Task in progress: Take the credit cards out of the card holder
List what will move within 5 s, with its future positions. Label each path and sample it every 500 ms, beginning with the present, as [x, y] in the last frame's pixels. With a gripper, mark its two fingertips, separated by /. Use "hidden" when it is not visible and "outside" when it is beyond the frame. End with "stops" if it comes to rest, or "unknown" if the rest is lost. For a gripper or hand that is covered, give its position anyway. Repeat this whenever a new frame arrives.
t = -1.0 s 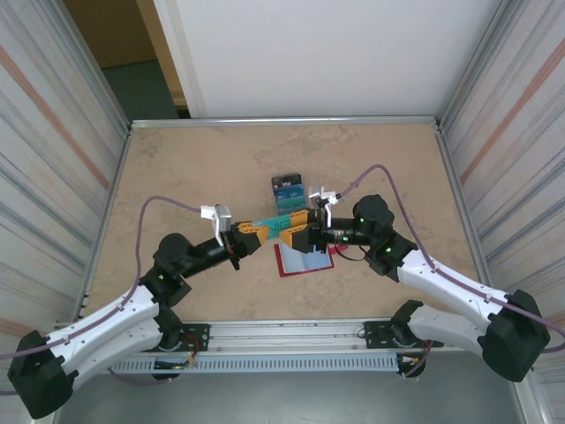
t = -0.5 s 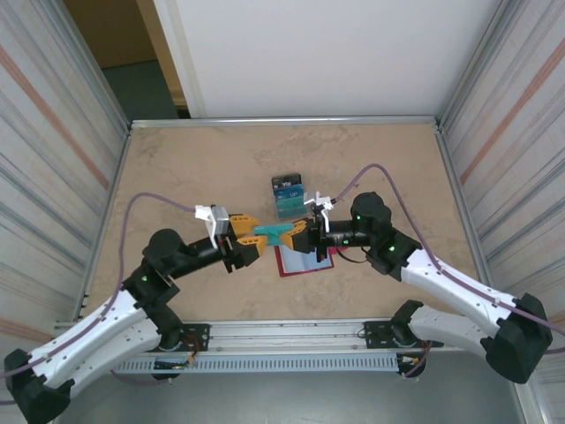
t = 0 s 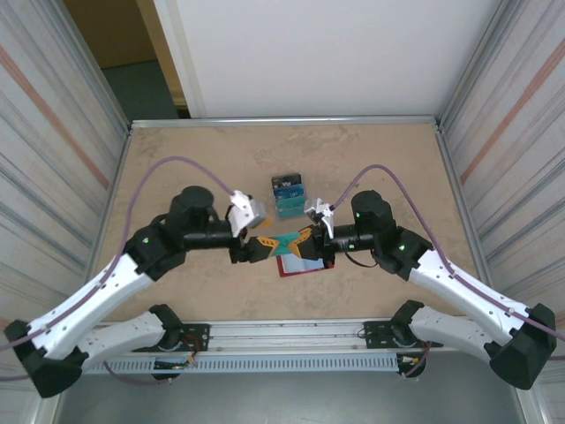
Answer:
teal credit card: [284, 243] [285, 244] [288, 225] [290, 207] [292, 193] [292, 198] stops
robot's left gripper: [270, 225]/[277, 244] [282, 244]/[282, 245] [276, 206]/[276, 206] [290, 190]/[290, 190] [295, 195]/[295, 195] [294, 200]/[294, 201] [293, 197]/[294, 201] [283, 184]/[289, 195] [213, 186]/[242, 202] [156, 201]/[190, 201] [168, 199]/[200, 201]
robot's right gripper: [289, 244]/[289, 244] [290, 245]/[291, 241] [302, 223]/[326, 205] [324, 203]/[356, 198] [336, 201]/[370, 200] [337, 202]/[370, 201] [336, 202]/[370, 202] [348, 197]/[383, 199] [370, 203]/[405, 207] [384, 202]/[418, 208] [385, 200]/[418, 207]

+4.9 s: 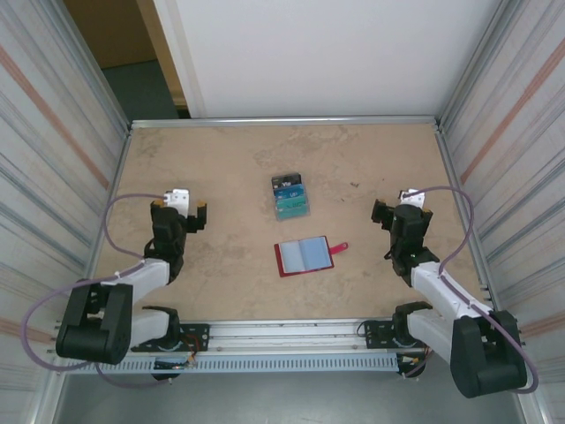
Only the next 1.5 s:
robot's right gripper: [386, 200]/[419, 207] [390, 196]/[421, 203] [390, 199]/[420, 206] [377, 194]/[406, 196]

